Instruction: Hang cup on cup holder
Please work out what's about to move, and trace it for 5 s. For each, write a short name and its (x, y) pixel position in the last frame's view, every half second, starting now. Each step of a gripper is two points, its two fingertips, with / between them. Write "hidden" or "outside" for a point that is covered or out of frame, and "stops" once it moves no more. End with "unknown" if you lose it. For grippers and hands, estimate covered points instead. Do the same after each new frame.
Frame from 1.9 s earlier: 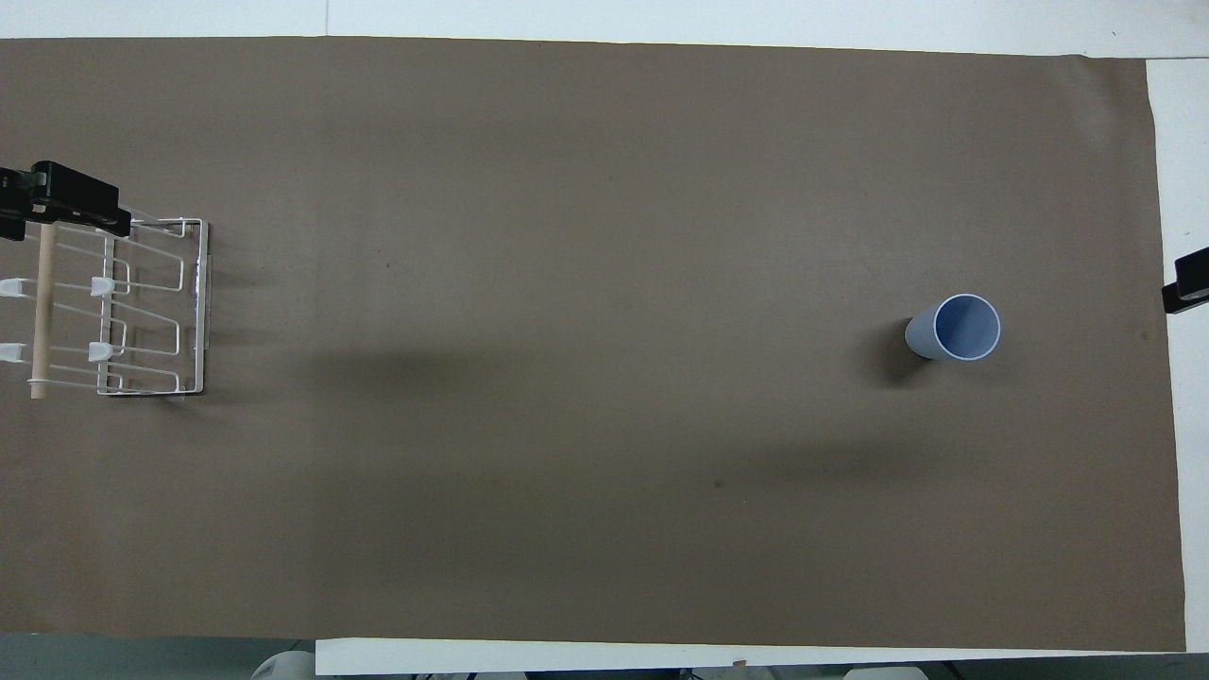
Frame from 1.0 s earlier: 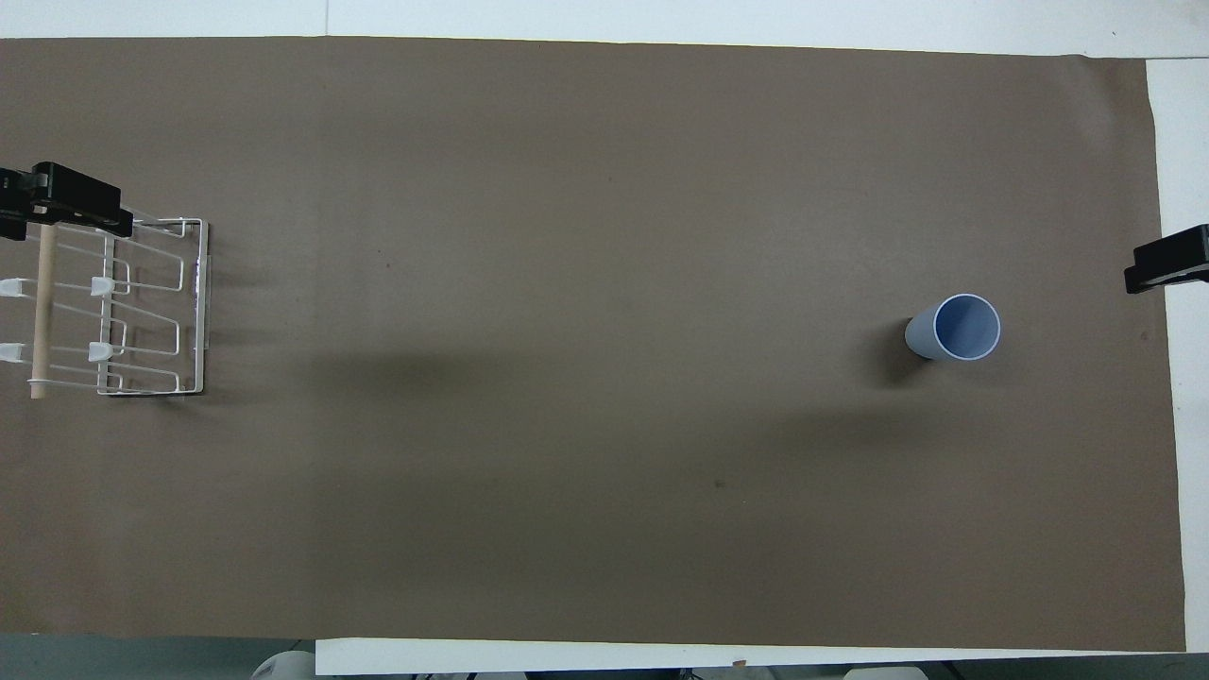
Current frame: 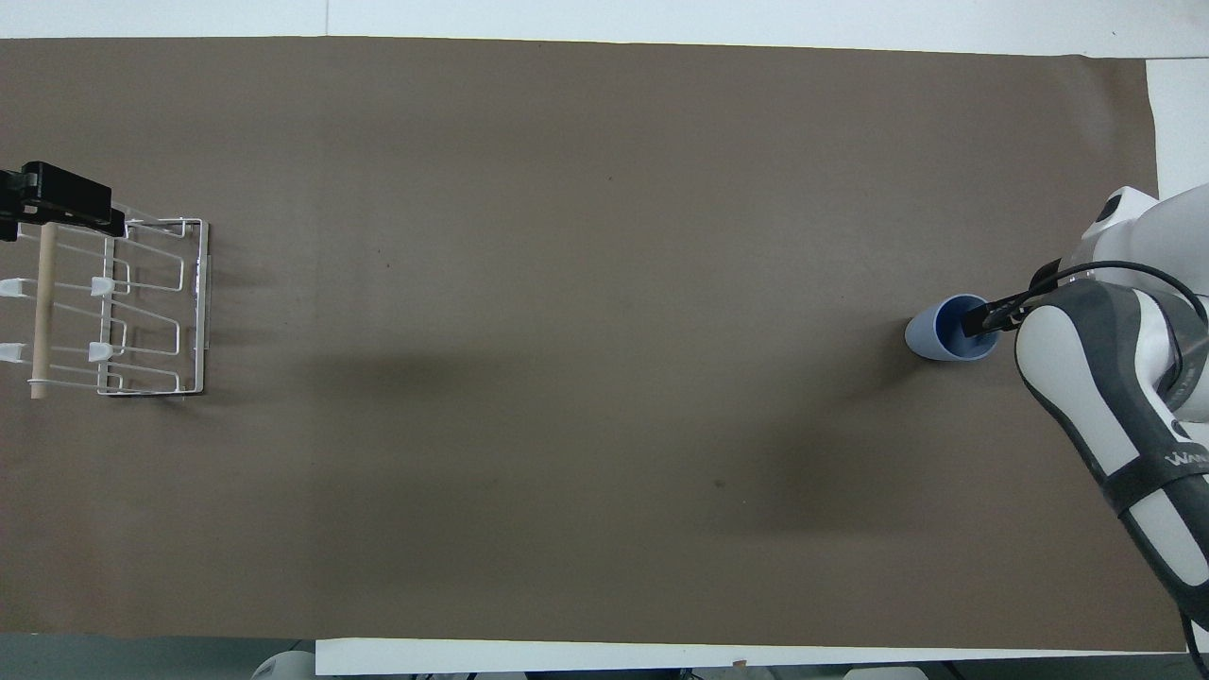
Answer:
blue plastic cup: (954, 329) (954, 329) (954, 323) (924, 278) (721, 267) (634, 257) (561, 258) (518, 272) (528, 267) stops
robot's left gripper: (110, 223)/(9, 228) (109, 223)/(9, 228) (109, 223)/(9, 228) (109, 223)/(9, 228) (115, 232)/(15, 246) (285, 201)/(225, 278) (453, 193)/(432, 295) (497, 208)/(485, 307) (519, 213)/(511, 307) (539, 227)/(534, 304) (541, 230)/(537, 306)
robot's right gripper: (1021, 313)/(965, 326) (987, 321)/(964, 327) (977, 319)/(974, 320) (950, 285)/(947, 285) (747, 289)/(744, 287) (672, 277)/(671, 274) (579, 293)/(578, 289) (542, 304)/(541, 301) (550, 298)/(548, 295) (553, 299)/(552, 295) (606, 303)/(585, 253)

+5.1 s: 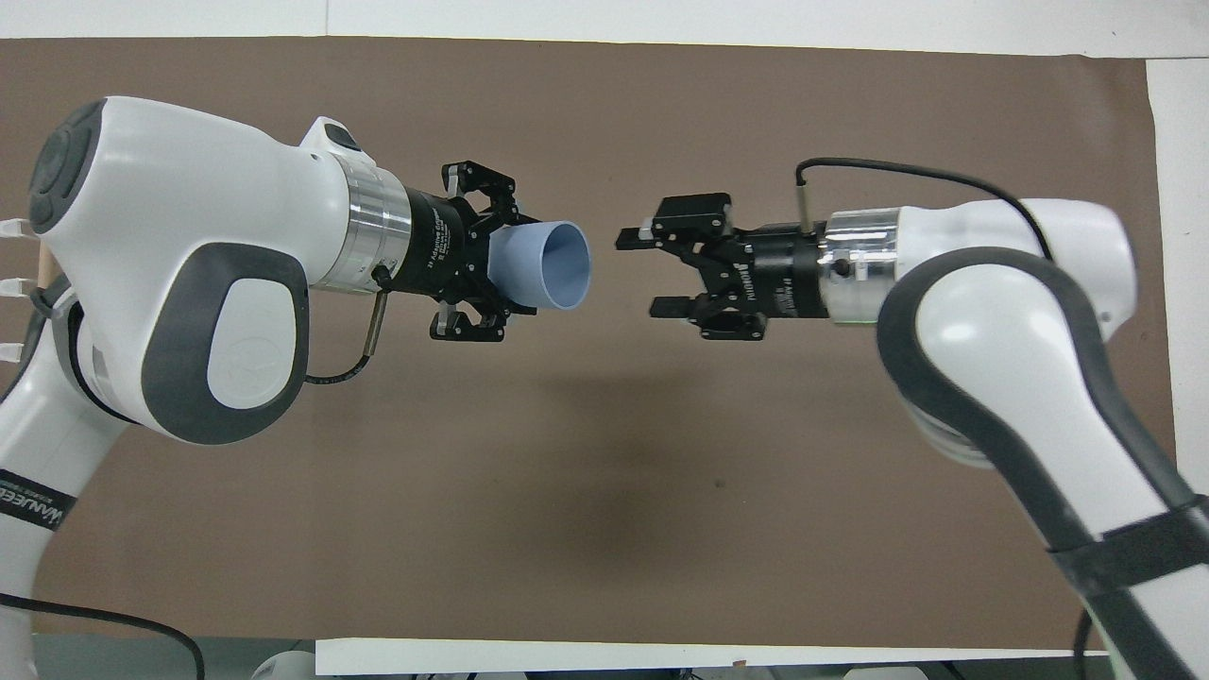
blue plastic cup: (531, 264) (347, 257) hidden hidden (17, 183) (35, 198) hidden hidden (145, 232) stops
robot's left gripper: (531, 227)/(526, 302) (343, 220)/(330, 288) (109, 187)/(89, 254) (26, 141)/(7, 207) (41, 161)/(22, 225) (60, 179)/(43, 242) (88, 185)/(71, 245) (80, 170)/(56, 244) (15, 127)/outside (100, 191)/(19, 256) (80, 216)/outside
robot's right gripper: (655, 303)/(627, 244) (931, 291)/(875, 254) (1174, 300)/(1071, 280) outside/(1172, 310) outside/(1157, 314) outside/(1154, 319) stops

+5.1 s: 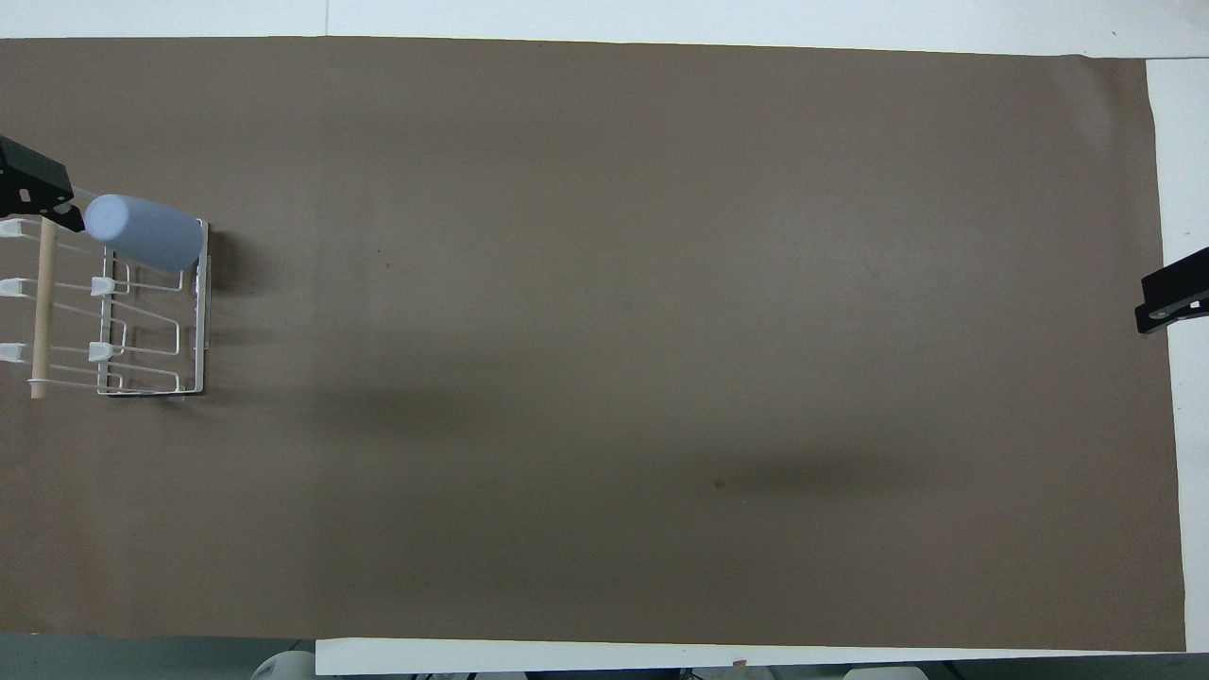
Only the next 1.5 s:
robot's left gripper: (69, 219)/outside (78, 242)/outside (88, 275)/outside (94, 270)/outside

